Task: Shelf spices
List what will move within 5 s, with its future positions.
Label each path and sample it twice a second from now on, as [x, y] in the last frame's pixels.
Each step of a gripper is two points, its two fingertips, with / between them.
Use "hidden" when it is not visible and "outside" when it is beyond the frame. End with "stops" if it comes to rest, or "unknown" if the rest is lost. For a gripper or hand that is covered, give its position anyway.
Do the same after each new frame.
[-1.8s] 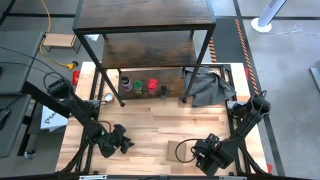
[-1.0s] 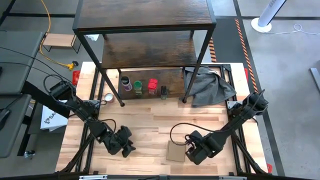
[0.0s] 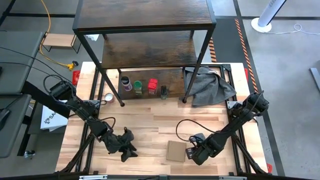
small clear spice jar: hidden hidden [164, 127] [162, 127] [177, 122] hidden hidden hidden [175, 107] hidden hidden
robot's left gripper: [136, 151]/[137, 156] [146, 131]/[145, 136] [156, 122]/[155, 130] [159, 122]/[159, 131] [148, 122]/[149, 131] [133, 128]/[135, 136] [132, 131]/[132, 139] [131, 132]/[132, 139] [132, 131]/[133, 138] [133, 129]/[135, 136] [133, 130]/[135, 136]
robot's right gripper: [195, 154]/[200, 153] [194, 144]/[199, 142] [166, 132]/[169, 128] [161, 131]/[163, 126] [173, 122]/[177, 119] [176, 101]/[181, 101] [173, 94]/[178, 93] [171, 91]/[179, 90] [171, 93]/[179, 91] [173, 125]/[181, 124] [175, 132]/[183, 133]

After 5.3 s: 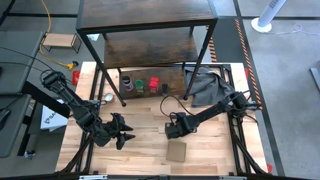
small clear spice jar: hidden hidden [177, 111] [177, 93] [179, 88] stops
robot's left gripper: [133, 130]/[135, 137] [133, 130]/[135, 136] [132, 126]/[134, 133] [130, 119]/[133, 126] [130, 118]/[133, 126] [130, 116]/[133, 124] [130, 117]/[133, 124] [131, 116]/[134, 124] [131, 117]/[134, 124] [132, 128]/[133, 135] [136, 128]/[138, 134]
robot's right gripper: [174, 128]/[182, 128] [175, 130]/[181, 130] [175, 111]/[180, 111] [174, 85]/[180, 84] [177, 84]/[182, 84] [174, 84]/[180, 83] [172, 84]/[182, 83] [170, 85]/[180, 83] [169, 82]/[179, 79] [165, 89]/[175, 83] [169, 108]/[169, 108]

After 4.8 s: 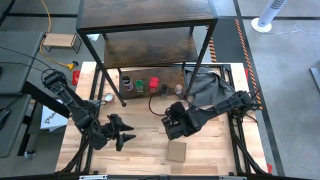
robot's left gripper: [134, 129]/[136, 136] [138, 130]/[139, 136] [142, 134]/[144, 140] [147, 132]/[148, 139] [145, 124]/[142, 127] [135, 124]/[135, 124] [135, 119]/[135, 119] [137, 113]/[137, 113] [138, 108]/[138, 108] stops
robot's right gripper: [172, 108]/[173, 107] [163, 99]/[163, 99] [161, 93]/[161, 93] [160, 97]/[160, 97] [185, 98]/[185, 98] [187, 108]/[187, 108] [191, 106]/[191, 106] [175, 102]/[175, 102] [181, 98]/[181, 98] [187, 100]/[187, 100] [193, 102]/[193, 102]

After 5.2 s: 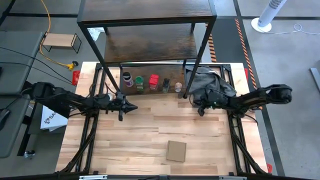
robot's left gripper: [138, 108]/[138, 108] [130, 102]/[130, 102] [126, 100]/[126, 100] [119, 97]/[119, 97] [115, 96]/[115, 96] [115, 96]/[115, 96] [115, 96]/[115, 96] [115, 96]/[115, 96] [118, 101]/[118, 101] [125, 107]/[125, 107] [126, 105]/[126, 105]
robot's right gripper: [193, 102]/[193, 102] [195, 94]/[195, 94] [204, 87]/[204, 87] [208, 86]/[208, 86] [205, 95]/[205, 95] [205, 97]/[205, 97] [201, 107]/[201, 107] stops

